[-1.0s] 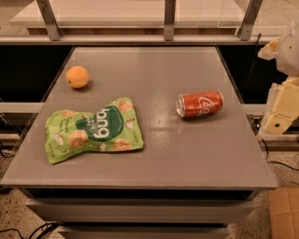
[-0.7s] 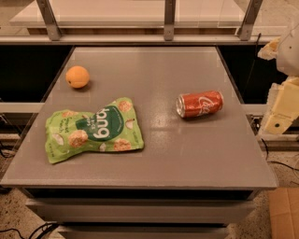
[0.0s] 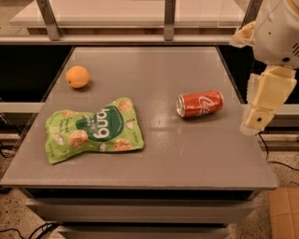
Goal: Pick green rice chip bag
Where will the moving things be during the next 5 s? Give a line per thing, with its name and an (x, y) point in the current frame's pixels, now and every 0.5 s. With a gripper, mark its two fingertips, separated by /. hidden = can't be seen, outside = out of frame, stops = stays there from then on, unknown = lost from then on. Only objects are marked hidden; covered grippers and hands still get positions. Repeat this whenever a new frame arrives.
robot gripper: (248, 132)/(232, 43) (206, 134)/(181, 35) (191, 134)/(162, 23) (175, 129)/(143, 20) (148, 129)/(121, 32) (115, 131)/(98, 50) (95, 142)/(84, 73) (84, 154)/(77, 90) (78, 162)/(74, 101) (79, 158)/(76, 105) (86, 149)/(83, 112)

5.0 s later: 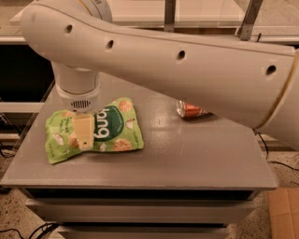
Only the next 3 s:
green rice chip bag: (94, 130) (91, 121) (91, 118) (89, 115) (84, 108) (79, 99) (76, 91)
robot gripper: (86, 149)/(83, 112) (88, 139)/(87, 120) (89, 135)/(88, 124) (86, 127)/(85, 118) (81, 117)/(80, 108) (76, 107)/(75, 98) (72, 98)/(71, 90)

